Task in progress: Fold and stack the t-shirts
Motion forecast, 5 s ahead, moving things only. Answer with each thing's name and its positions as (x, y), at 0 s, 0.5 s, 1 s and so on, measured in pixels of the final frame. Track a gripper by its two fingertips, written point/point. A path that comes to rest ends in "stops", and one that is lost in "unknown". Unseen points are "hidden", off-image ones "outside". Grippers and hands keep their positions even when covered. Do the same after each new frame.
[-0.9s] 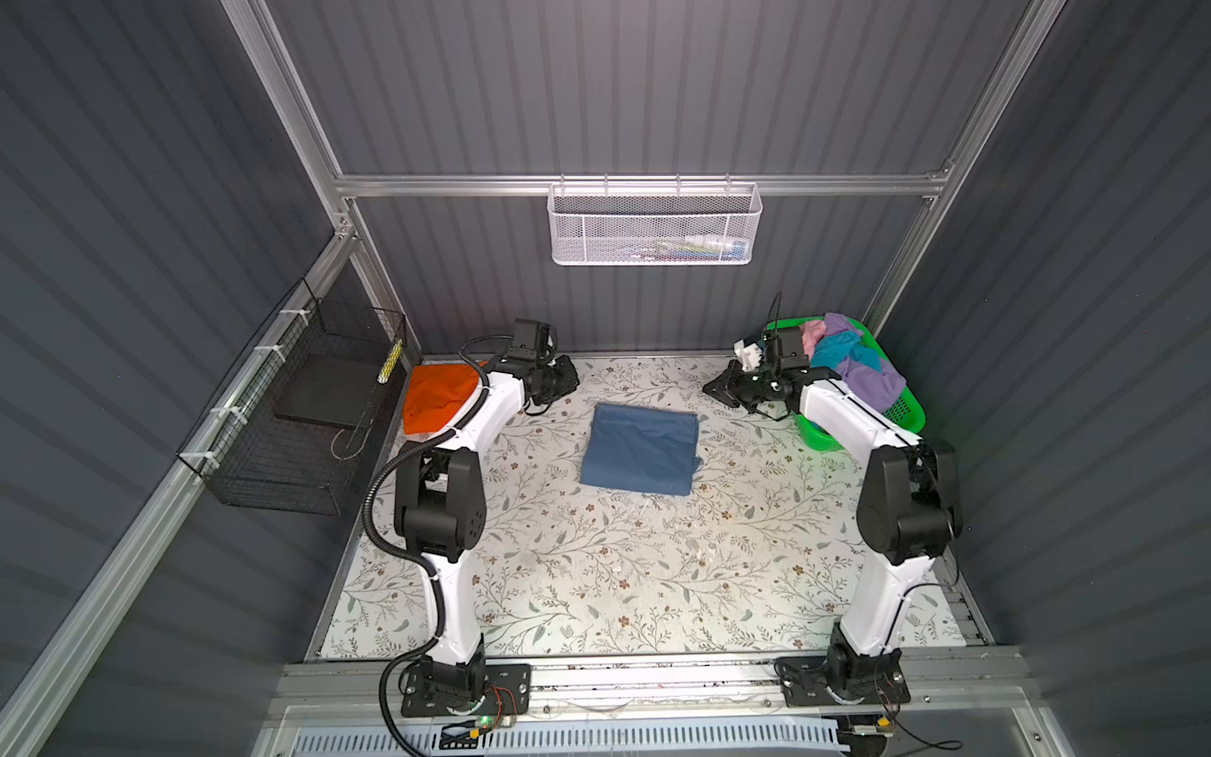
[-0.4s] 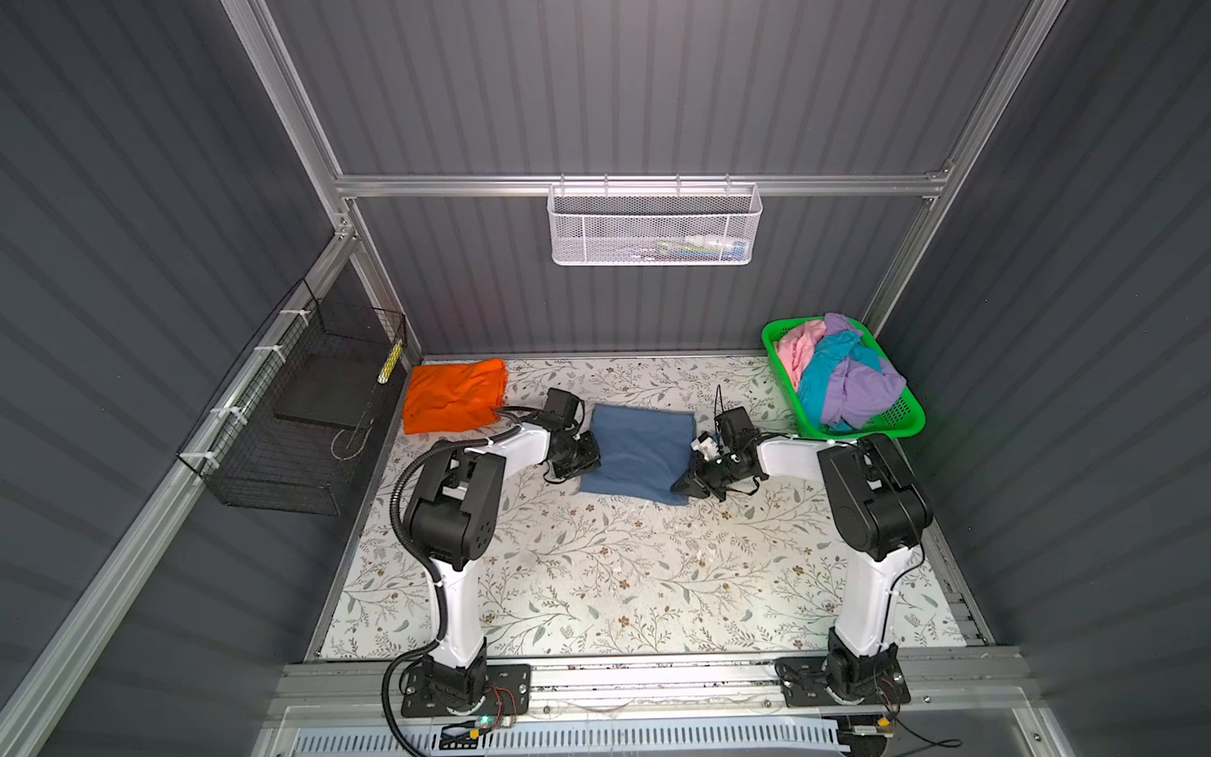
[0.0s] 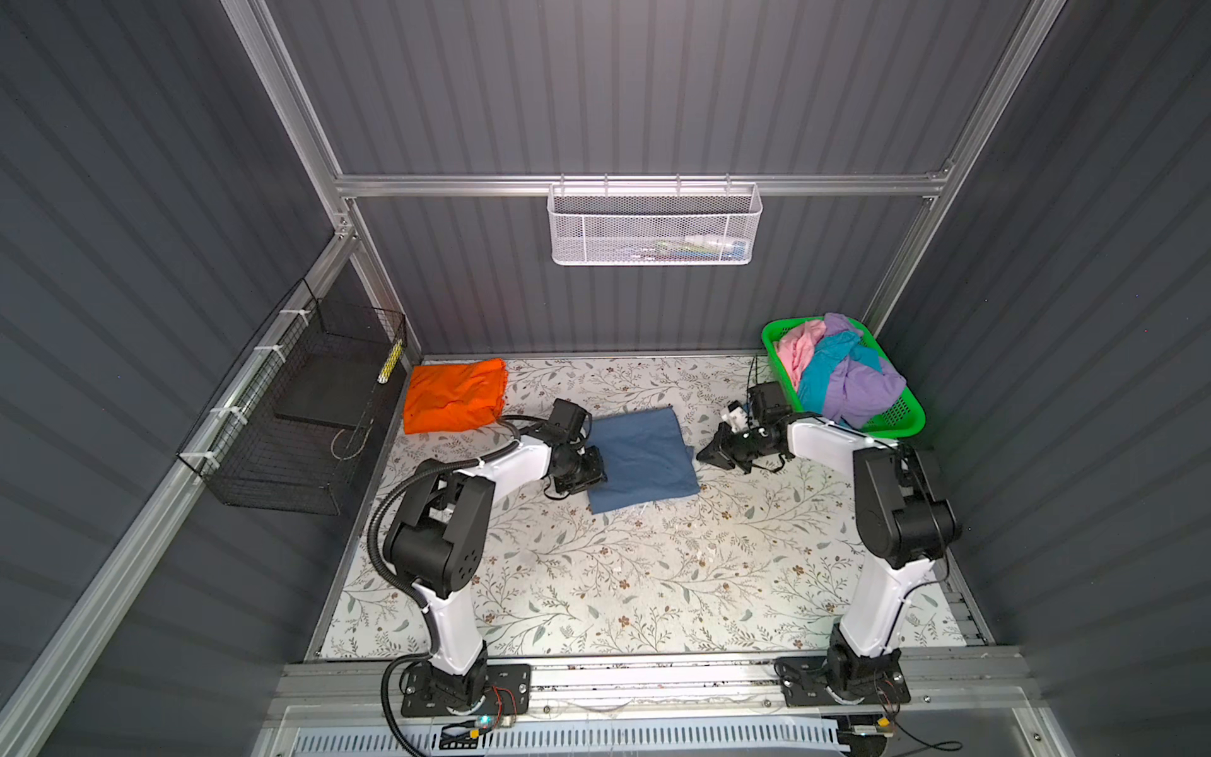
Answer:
folded blue t-shirt: (640, 458) (638, 458) (638, 455) (586, 416) (541, 397) (511, 389) (488, 385) (475, 389) stops
robot's left gripper: (593, 483)/(606, 478) (575, 472)/(595, 465) (595, 467)/(596, 466) (544, 400)/(545, 400) (502, 383)/(504, 383) (472, 366)/(474, 366) (448, 350)/(450, 351) (410, 369)/(441, 368) (460, 373)/(488, 373) (549, 389)/(577, 389) (493, 427)/(544, 421)
robot's right gripper: (696, 458)/(696, 458) (668, 427)/(668, 427) (667, 437)/(667, 437) (670, 446)/(671, 446) (670, 458)/(670, 458) (667, 472)/(667, 473) (663, 473)/(663, 473) (662, 473)/(662, 473) (670, 464)/(670, 465) (734, 427)/(740, 429) (786, 426)/(838, 435)

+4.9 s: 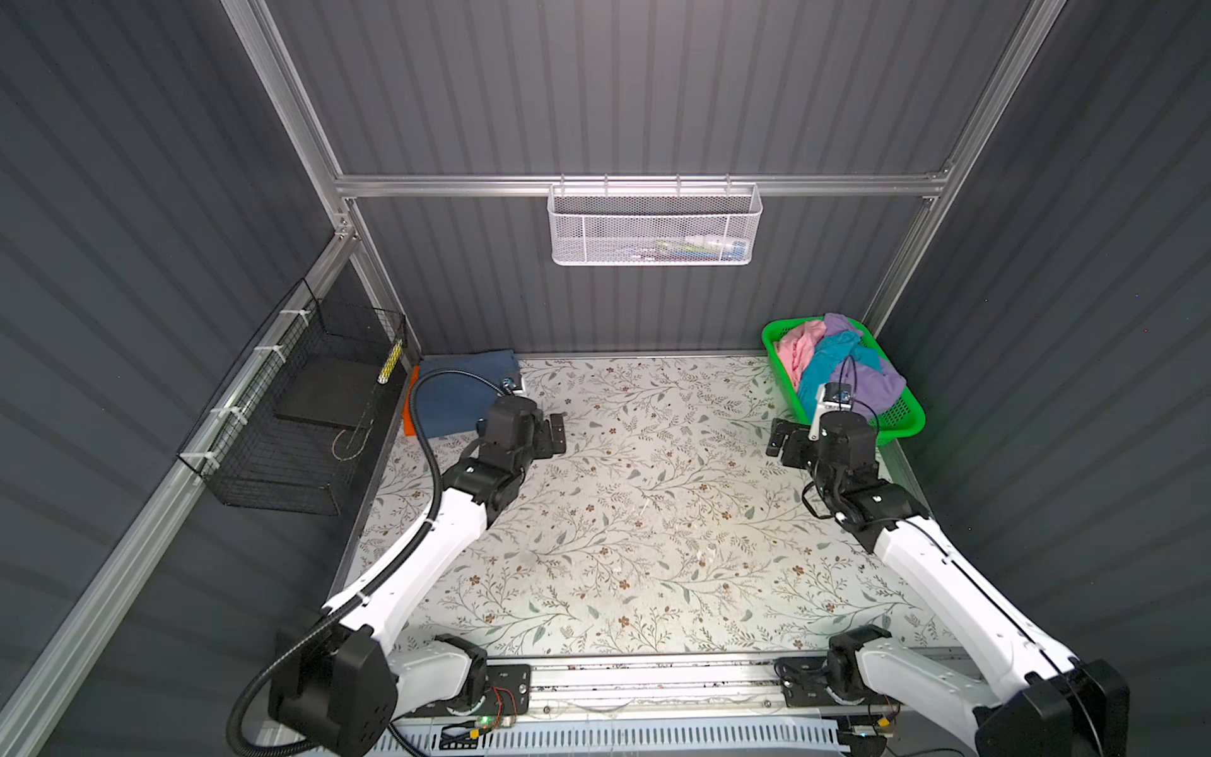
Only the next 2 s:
robot's left gripper: (506, 423)/(556, 419) (477, 456)/(525, 456) (462, 483)/(508, 480) (460, 468)/(505, 462) (465, 461)/(509, 455)
robot's right gripper: (775, 422)/(825, 430) (803, 450)/(858, 458) (811, 469)/(862, 481) (796, 444)/(846, 451) (789, 446)/(834, 451)

